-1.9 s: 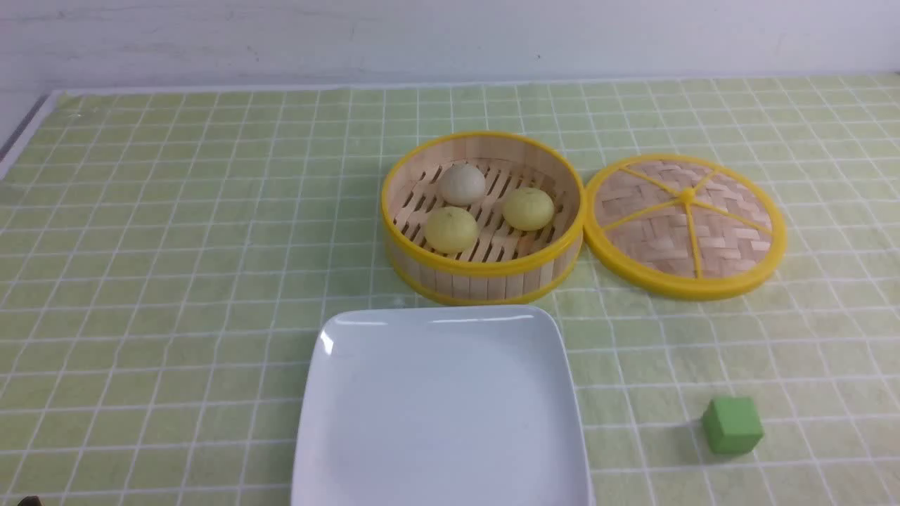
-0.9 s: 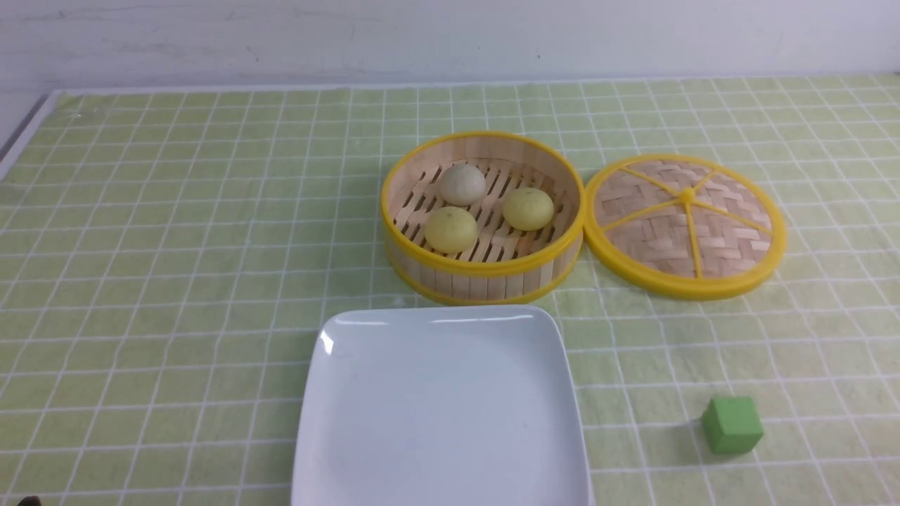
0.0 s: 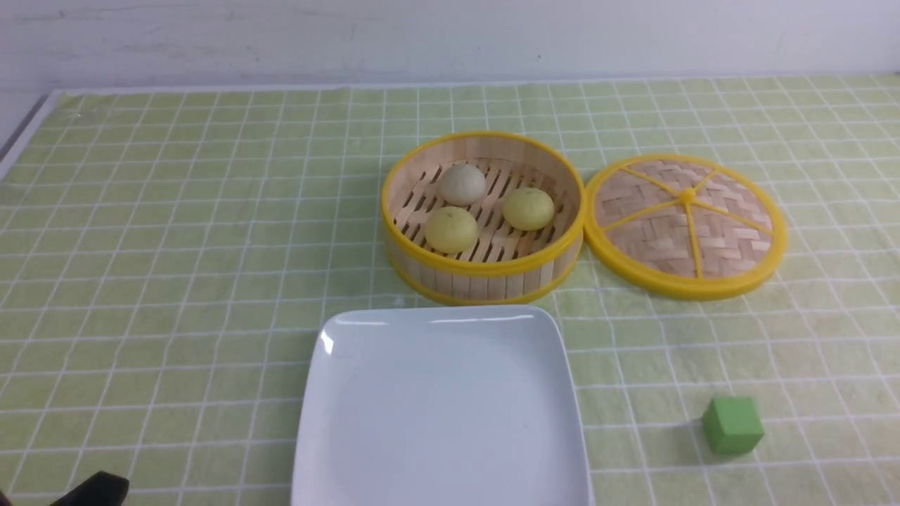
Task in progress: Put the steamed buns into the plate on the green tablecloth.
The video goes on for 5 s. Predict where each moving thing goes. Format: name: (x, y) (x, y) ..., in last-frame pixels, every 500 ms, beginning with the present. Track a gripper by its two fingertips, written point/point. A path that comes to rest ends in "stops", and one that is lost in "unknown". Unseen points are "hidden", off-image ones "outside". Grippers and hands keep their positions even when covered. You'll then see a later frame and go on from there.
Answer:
yellow steamed bun: (527, 208) (527, 208) (527, 208) (527, 208) (532, 202) (554, 172) (505, 353) (503, 408) stops
robot's left gripper: outside/(109, 488) (10, 346)/(10, 345) (230, 470)/(230, 470) (237, 466)/(241, 464) (228, 462)/(238, 457) (223, 461)/(236, 456) (220, 451)/(234, 445) (217, 446)/(233, 439) (210, 414)/(226, 407) (252, 292)/(253, 292) (384, 218)/(401, 214)
robot's right gripper: outside outside (707, 451)/(709, 450) (532, 241)/(556, 232) (514, 206)/(545, 192) (546, 162)/(549, 162) (481, 390)/(491, 385) (506, 316)/(569, 291) (717, 256)/(718, 256) outside outside

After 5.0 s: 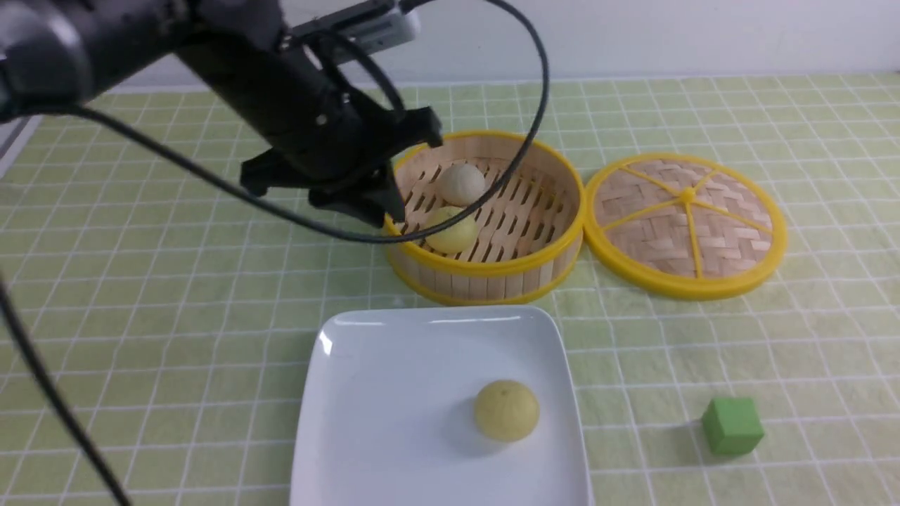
yellow steamed bun: (450, 229) (450, 229) (451, 232) (443, 187) (401, 308) (386, 395) (391, 402) stops
white steamed bun: (461, 184) (461, 184) hidden (461, 184) (461, 184) (461, 184) (461, 184) (461, 184) (461, 184) (458, 184) (450, 209)
robot's left gripper: (384, 218)/(401, 214) (433, 206)/(470, 205) (442, 233)/(457, 234) (439, 175)/(441, 175) (378, 117)/(381, 117) (387, 392)/(392, 393) (378, 354)/(435, 360) (433, 175)/(433, 175) (429, 157)/(459, 151) (437, 184)/(461, 180) (439, 152)/(441, 152)

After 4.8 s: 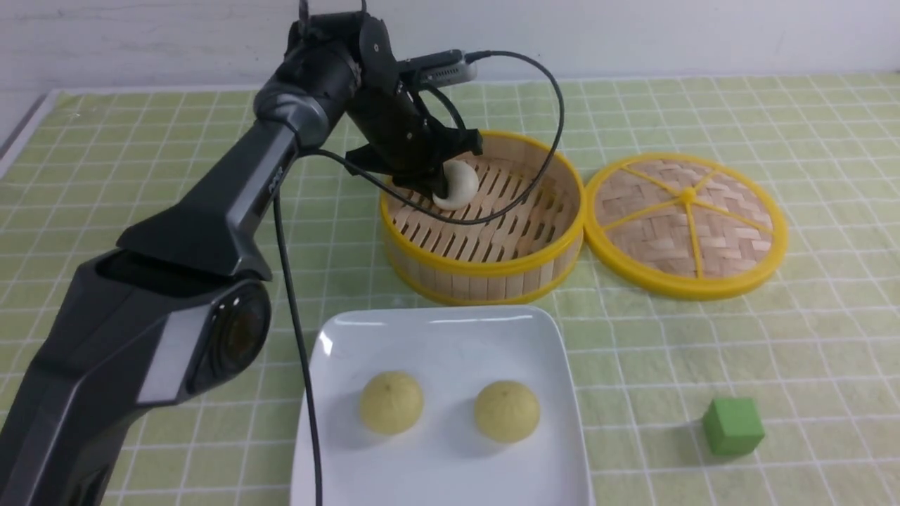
white steamed bun: (454, 184) (441, 258) (428, 331) (432, 456) (451, 464) (418, 479) stops
robot's left gripper: (441, 193)/(443, 193) outside (408, 155)/(411, 155) (426, 469)/(430, 470) (441, 438)/(469, 446) (402, 400)/(448, 418) (382, 362)/(382, 362) (382, 360)/(382, 360) (373, 357)/(375, 358) (304, 300)/(308, 301) (108, 295)/(114, 297)

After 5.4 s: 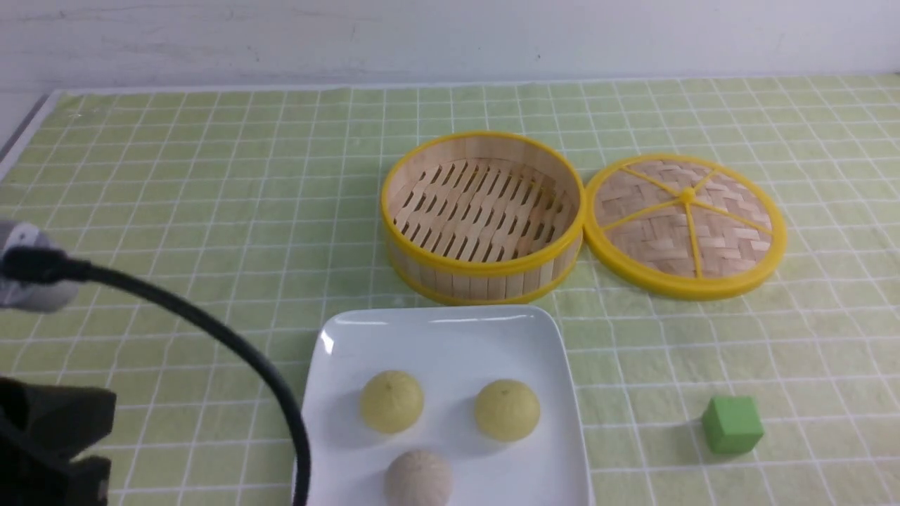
robot's left gripper: (90, 402)/(96, 403) (194, 359)/(198, 359) (189, 380)/(195, 382) (72, 463)/(82, 464) outside outside outside outside outside stops

